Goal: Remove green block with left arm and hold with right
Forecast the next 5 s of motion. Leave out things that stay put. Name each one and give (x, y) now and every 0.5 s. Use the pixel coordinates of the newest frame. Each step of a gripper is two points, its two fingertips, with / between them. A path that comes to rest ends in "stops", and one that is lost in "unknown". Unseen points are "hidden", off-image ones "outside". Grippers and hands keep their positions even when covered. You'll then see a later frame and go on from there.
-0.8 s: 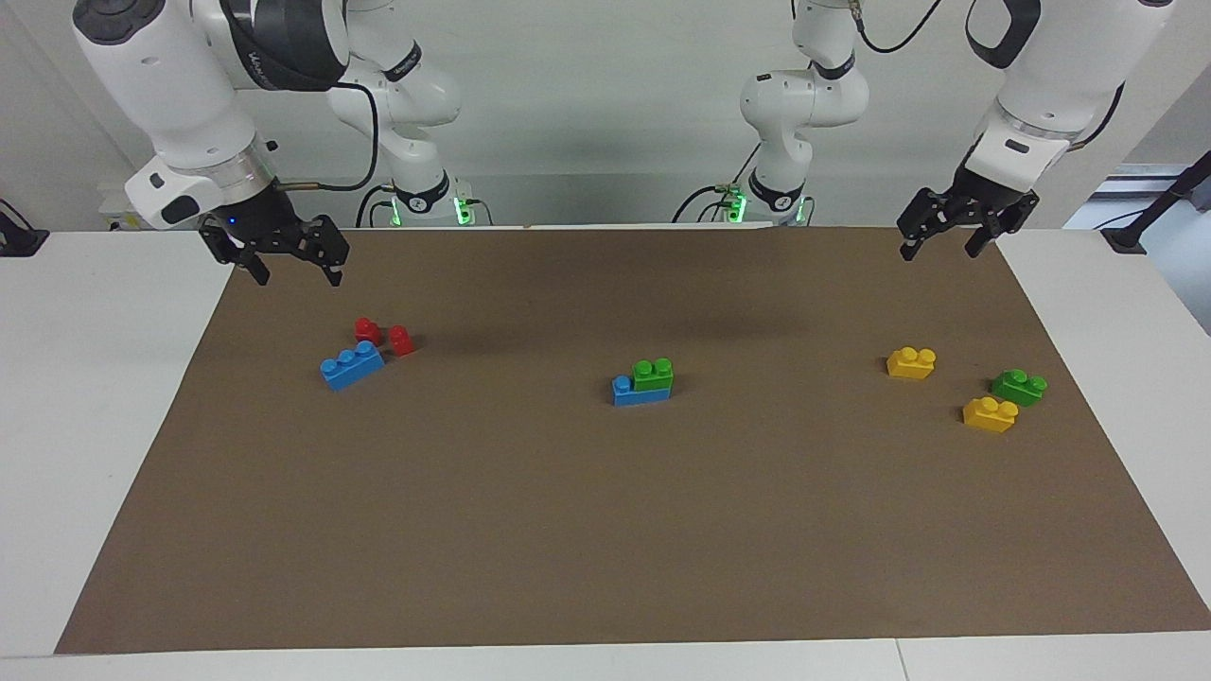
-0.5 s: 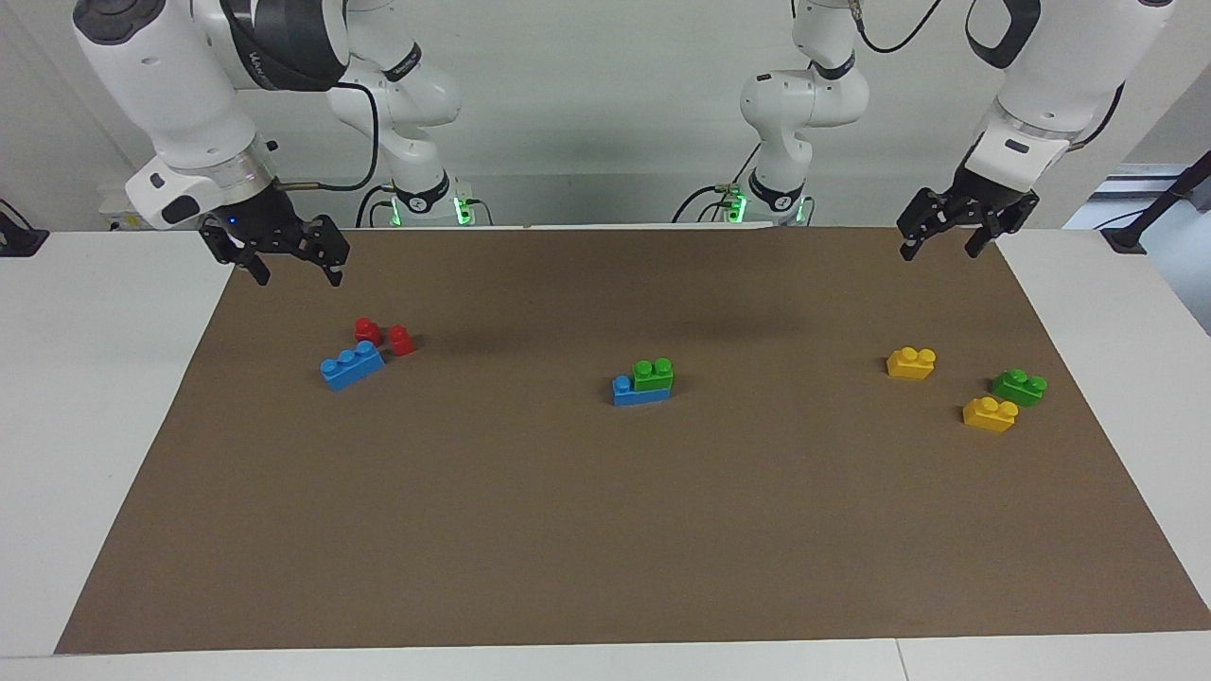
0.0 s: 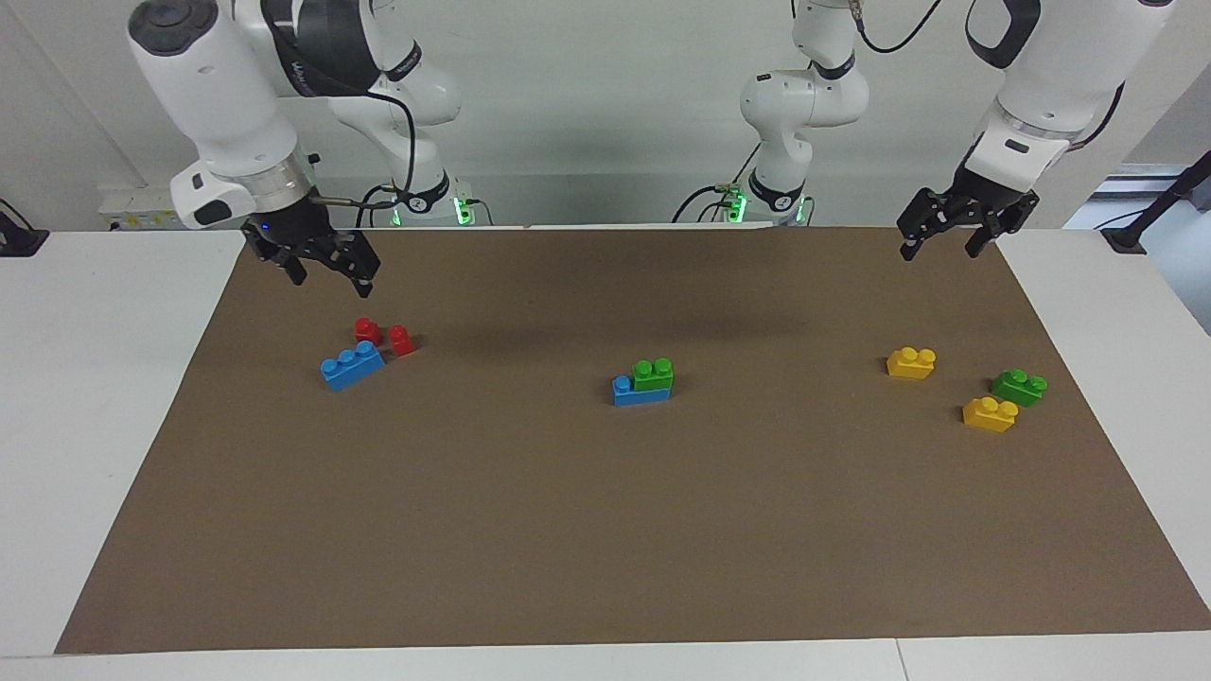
green block: (653, 375) (653, 375) (653, 375) (653, 375) (653, 375) (653, 375) (653, 376) (651, 376) (649, 380) (648, 383) (672, 355)
robot's left gripper: (911, 256)/(971, 252) (903, 261)/(961, 253) (814, 279)/(858, 258) (733, 293)/(754, 259) (695, 335)/(693, 295) (689, 374)/(673, 332) (685, 398)/(667, 356) (677, 400)/(658, 359) (673, 403)/(657, 370) (663, 394)/(657, 379) (687, 366)/(681, 351)
robot's right gripper: (304, 281)/(365, 292) (456, 311)/(487, 343) (545, 335)/(555, 375) (588, 361)/(596, 401) (612, 374)/(619, 412) (619, 378)/(626, 411) (622, 390)/(626, 405) stops

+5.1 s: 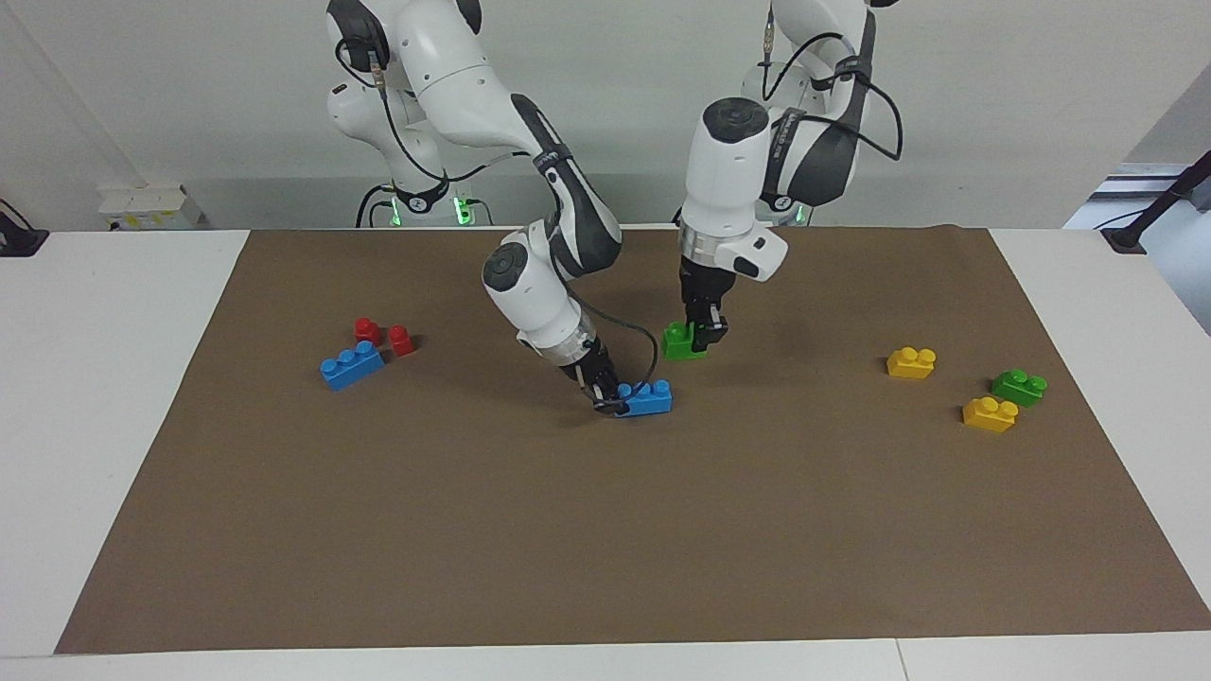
green block: (683, 342) (790, 320) (855, 350) (892, 398) (903, 431) (902, 442) stops
long blue block: (643, 399) (545, 410) (439, 406) (398, 403) (382, 401) stops
robot's left gripper: (703, 348)/(697, 333) (805, 332)/(802, 315) (899, 358)/(900, 342) (927, 413)/(929, 398) (914, 452)/(917, 436) (914, 463)/(922, 431) (938, 450)/(952, 411) (962, 370)/(1004, 345) (961, 269)/(1022, 259) (940, 249)/(1003, 244) (924, 254)/(986, 248)
robot's right gripper: (622, 397)/(625, 412) (523, 410)/(527, 426) (361, 410)/(361, 427) (360, 402)/(361, 418) (365, 402)/(365, 418) (361, 398)/(361, 420) (348, 376)/(351, 419) (330, 304)/(361, 333) (280, 256)/(339, 262) (258, 261)/(326, 262) (257, 266)/(324, 267)

